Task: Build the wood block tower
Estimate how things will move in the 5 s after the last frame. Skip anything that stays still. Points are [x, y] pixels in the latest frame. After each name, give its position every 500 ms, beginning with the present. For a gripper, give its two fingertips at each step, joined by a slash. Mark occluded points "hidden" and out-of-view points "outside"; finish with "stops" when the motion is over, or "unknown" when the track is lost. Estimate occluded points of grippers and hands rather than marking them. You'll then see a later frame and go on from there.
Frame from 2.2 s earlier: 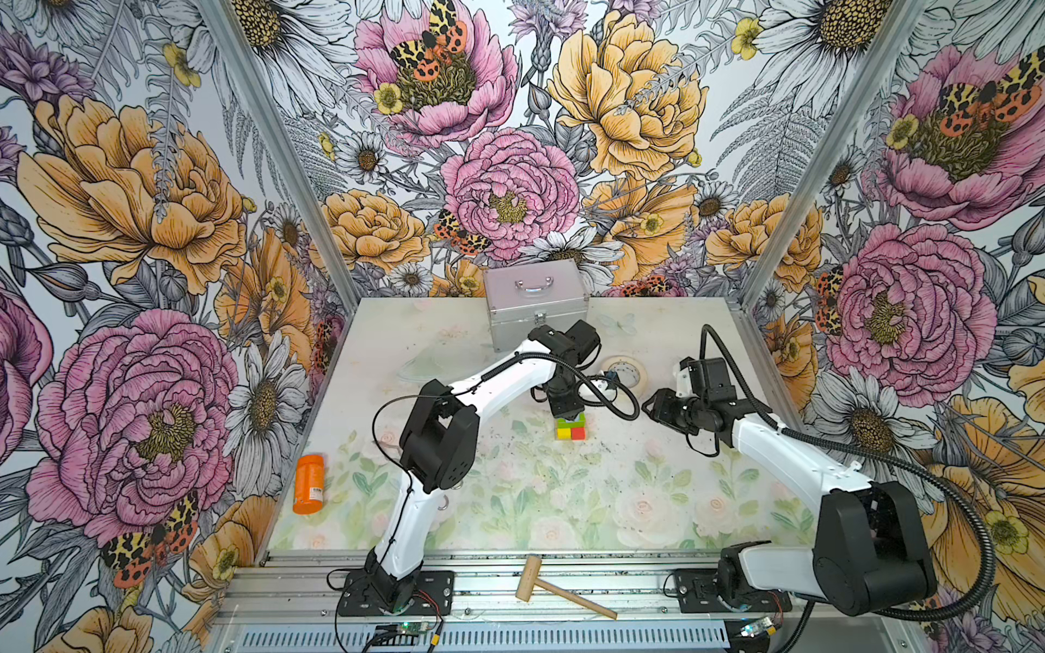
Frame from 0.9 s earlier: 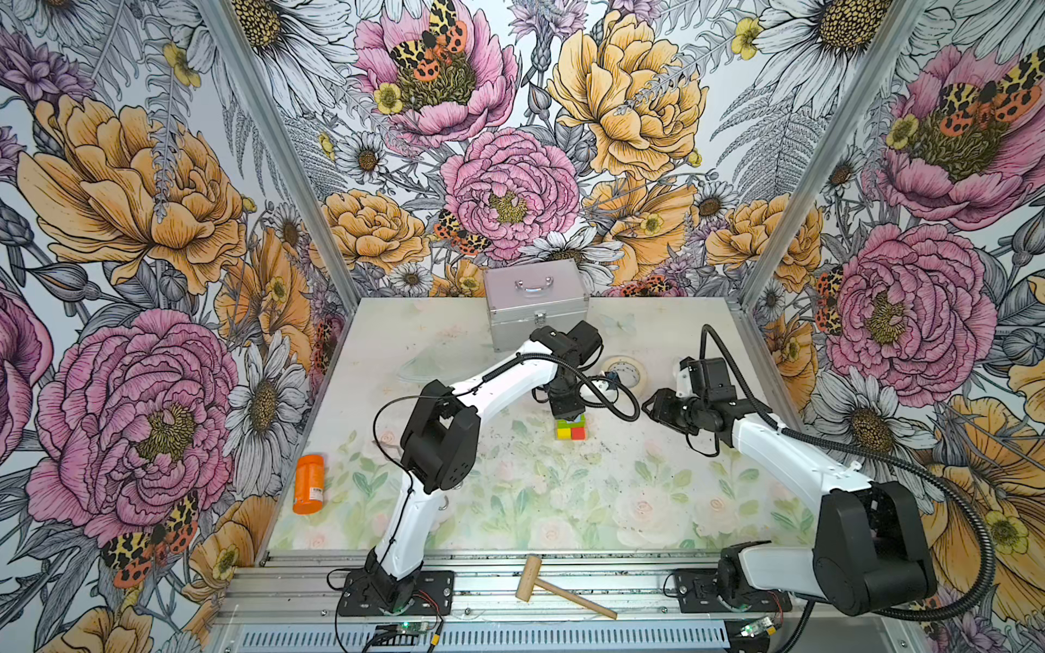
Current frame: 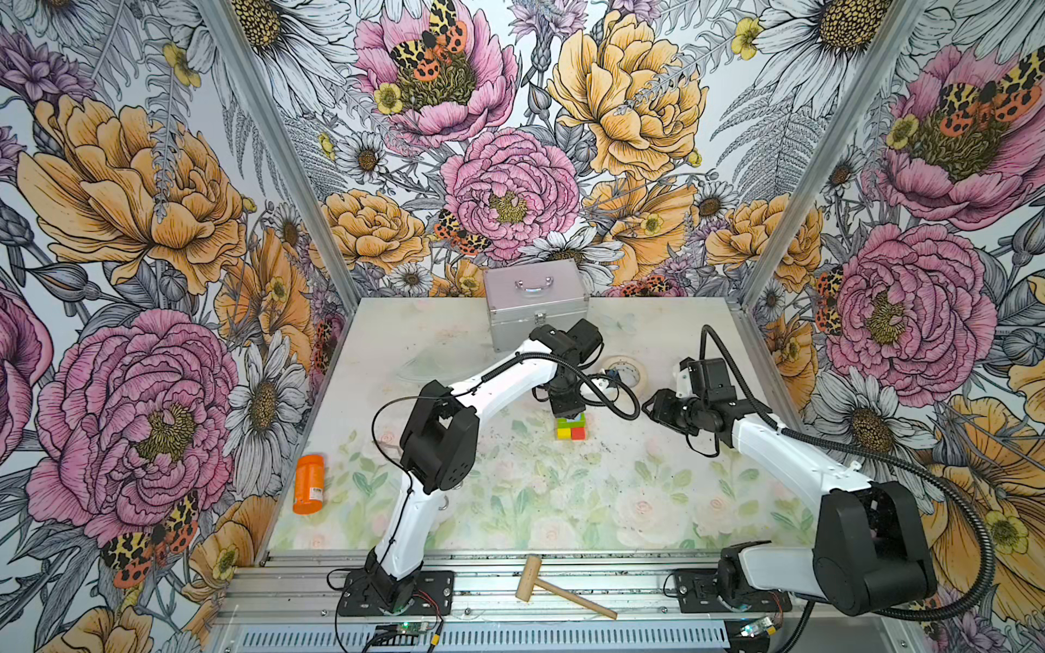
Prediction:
left gripper: [562, 415]/[581, 410] [560, 413]/[581, 407] [542, 403]/[561, 394] [527, 392]/[539, 384] [552, 392]/[545, 400] [560, 402]/[552, 410] [560, 405]/[553, 413] stops
right gripper: [642, 405]/[648, 415] [642, 408]/[648, 416] [633, 399]/[639, 408] [614, 388]/[620, 397] [581, 385]/[588, 392] [575, 389]/[581, 395] [573, 391]/[579, 398] [571, 394]/[578, 400] [570, 395]/[577, 402] [574, 392]/[580, 399] [583, 389]/[589, 396]

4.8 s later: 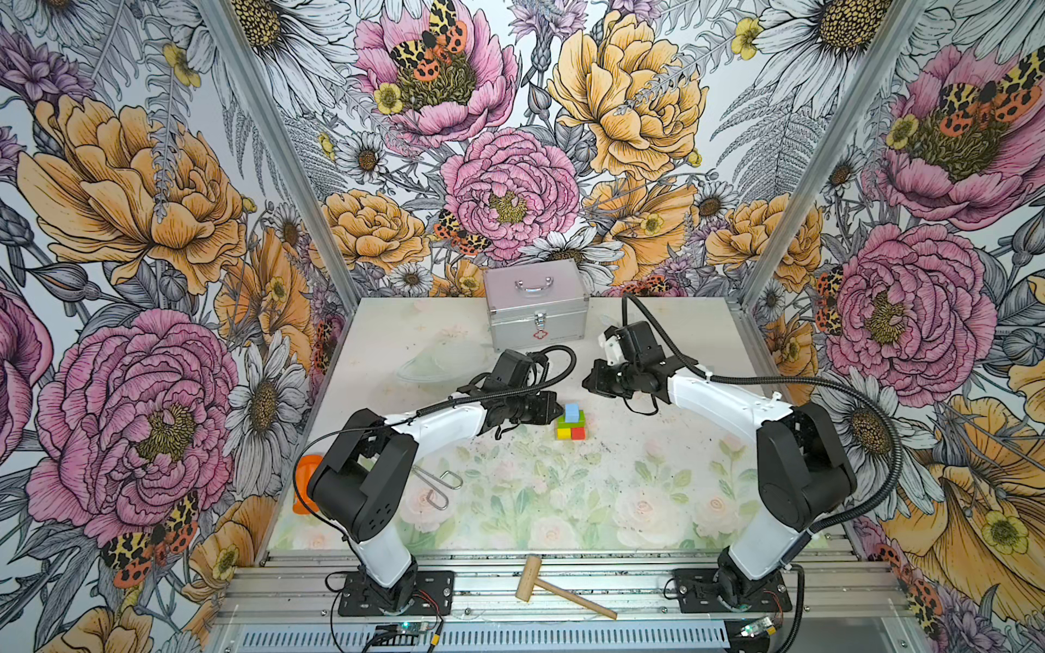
right gripper: [581, 384]/[588, 390] [585, 397]/[590, 405] [581, 406]/[586, 415] stops

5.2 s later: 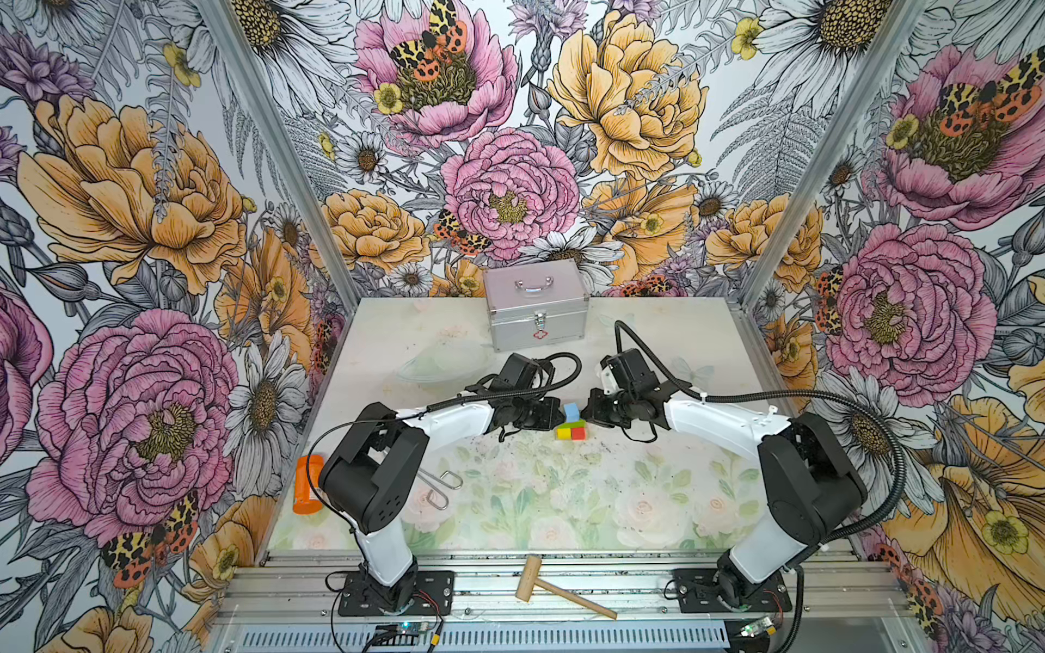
left gripper: [567, 415]/[560, 423] [563, 415]/[556, 423] [562, 411]/[556, 420] [563, 406]/[557, 415] [564, 406]/[558, 414] [562, 406]/[555, 414] [551, 405]/[544, 413] [512, 407]/[505, 416] [474, 409]/[466, 418] [454, 410]/[439, 421] [459, 410]/[424, 424]
right gripper: [580, 411]/[585, 420] [580, 411]/[585, 420] [579, 409]/[585, 417] [578, 405]/[585, 413] [578, 405]/[585, 413] [581, 402]/[588, 410] [587, 398]/[593, 406] [599, 395]/[606, 404] [610, 392]/[618, 403] [620, 391]/[628, 402] [629, 392]/[637, 403]

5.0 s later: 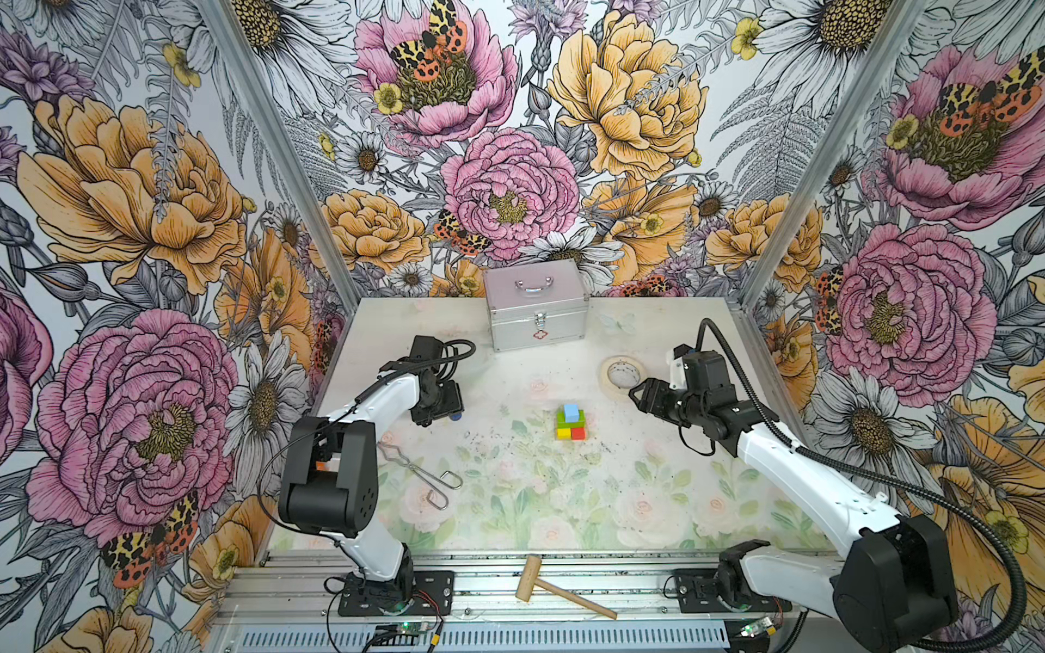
left gripper: [459, 410]/[424, 424] [468, 407]/[433, 418] [470, 407]/[436, 414] [468, 410]/[438, 416] [466, 411]/[443, 416] [464, 411]/[447, 416] [464, 411]/[447, 416] [465, 410]/[448, 415] [471, 406]/[455, 409] [492, 395]/[476, 396] [525, 389]/[511, 386]

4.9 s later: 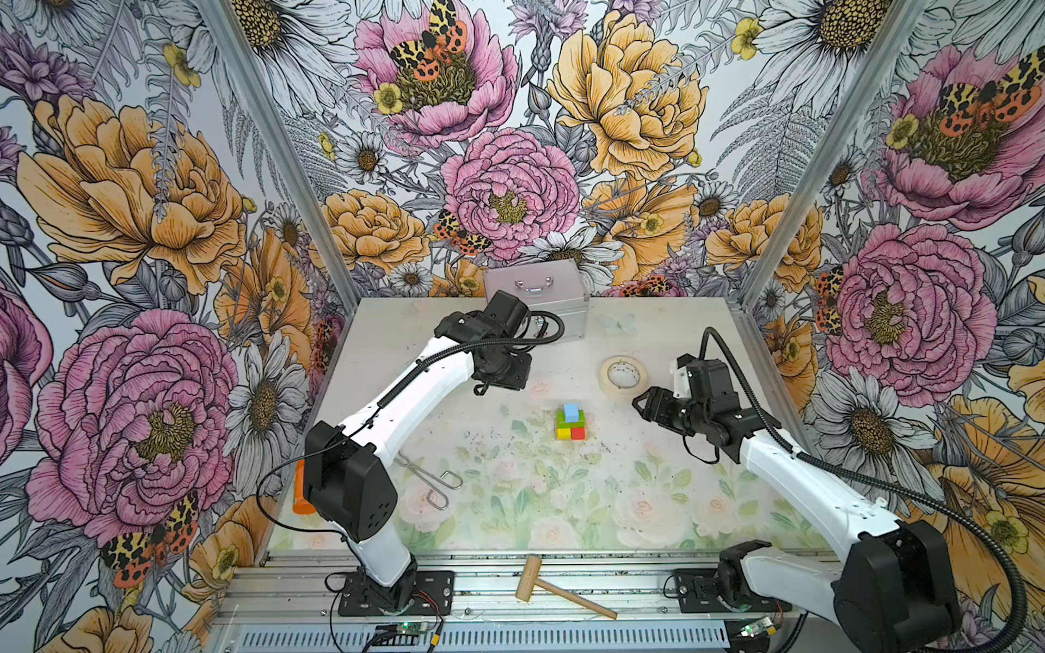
left gripper: [516, 387]/[501, 385] [559, 396]/[546, 391] [580, 407]/[567, 404] stops

